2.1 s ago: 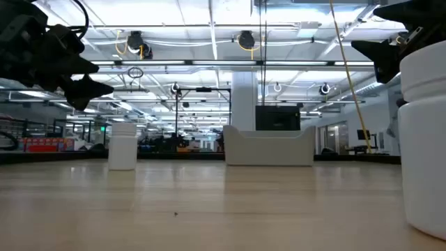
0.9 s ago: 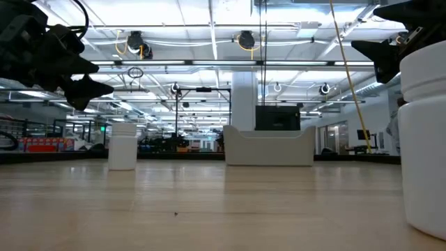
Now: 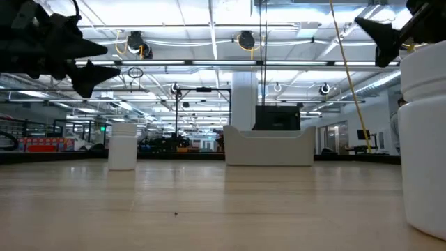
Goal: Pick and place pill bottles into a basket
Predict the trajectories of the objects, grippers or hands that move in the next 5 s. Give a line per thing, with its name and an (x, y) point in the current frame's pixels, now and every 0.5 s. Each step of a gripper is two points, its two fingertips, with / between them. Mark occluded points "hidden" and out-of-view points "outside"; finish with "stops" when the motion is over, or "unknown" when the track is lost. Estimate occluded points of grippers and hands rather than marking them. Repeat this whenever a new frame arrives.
robot's left gripper: (120, 70)/(108, 49) (121, 45)/(107, 19) (123, 47)/(112, 22) (125, 52)/(116, 27) stops
robot's right gripper: outside/(351, 21) (348, 38)/(343, 65) (349, 4)/(337, 33) outside/(328, 22) (382, 37)/(390, 58) (418, 65)/(431, 75) (435, 94)/outside outside outside outside (386, 98)/(394, 105)

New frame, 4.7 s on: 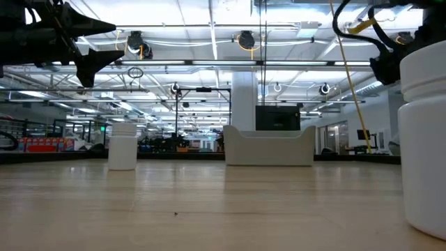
white pill bottle: hidden (363, 105) (309, 28) hidden hidden hidden (319, 12) (297, 29) (292, 67) (287, 105) (284, 130)
robot's left gripper: (125, 53)/(117, 29) (125, 53)/(117, 29) (125, 54)/(117, 30) (125, 55)/(116, 30) (125, 56)/(117, 32) (125, 56)/(117, 32) (125, 57)/(117, 33) (126, 59)/(118, 36) stops
robot's right gripper: (444, 119)/outside (360, 82)/(367, 90) (314, 9)/(317, 22) outside outside outside (328, 16)/(331, 26) (290, 19)/(296, 25) (280, 60)/(287, 66) (278, 95)/(284, 98) (286, 124)/(293, 126)

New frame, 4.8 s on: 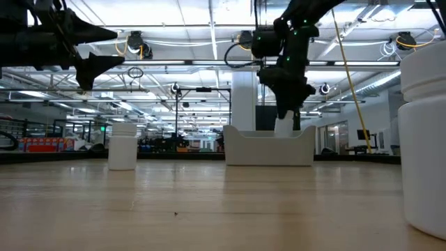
white pill bottle: (284, 128) (285, 135) (285, 142) (285, 147) stops
robot's left gripper: (126, 60)/(118, 37) (126, 61)/(118, 38) (126, 61)/(118, 39) (125, 64)/(118, 42) (125, 65)/(119, 42) (125, 65)/(119, 42) (125, 65)/(119, 42) (125, 56)/(117, 30) (130, 63)/(126, 35) (144, 93)/(147, 73) (127, 107)/(133, 96)
robot's right gripper: (284, 116)/(290, 117) (287, 133)/(293, 134) (284, 139)/(290, 140) (284, 139)/(291, 140) (286, 133)/(293, 134) (283, 117)/(293, 120) (274, 66)/(283, 75) outside/(270, 5) outside outside outside

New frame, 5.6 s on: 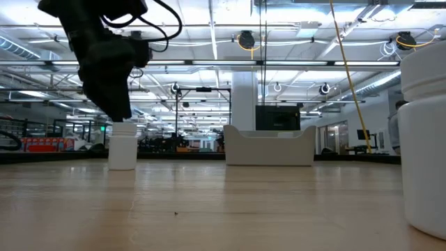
white pill bottle: (123, 146) (130, 146) (135, 146) (135, 146) (135, 146) (136, 146) (141, 146) (147, 145) (171, 119) (201, 66) (225, 24)
robot's left gripper: (122, 124)/(128, 118) (125, 128)/(130, 122) (124, 129)/(130, 123) (130, 128)/(137, 122) (133, 138)/(139, 133) (134, 143)/(139, 139) (142, 139)/(145, 135) (148, 136)/(152, 132) (170, 114)/(174, 106) (200, 61)/(203, 47) (219, 19)/(222, 5)

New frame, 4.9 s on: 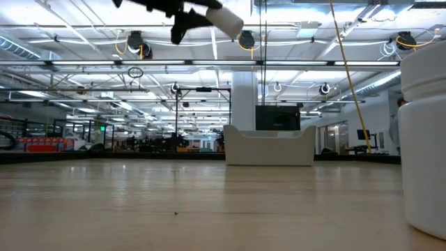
white pill bottle: (223, 20) (235, 41) (247, 100) (247, 118) (248, 135) (248, 146) stops
robot's left gripper: (219, 21)/(221, 7) (231, 42)/(236, 32) (244, 98)/(249, 93) (242, 123)/(246, 121) (246, 132)/(249, 131) (245, 137)/(248, 138) (247, 140)/(250, 141) (243, 138)/(248, 142) (244, 99)/(250, 100) (231, 17)/(232, 0) outside

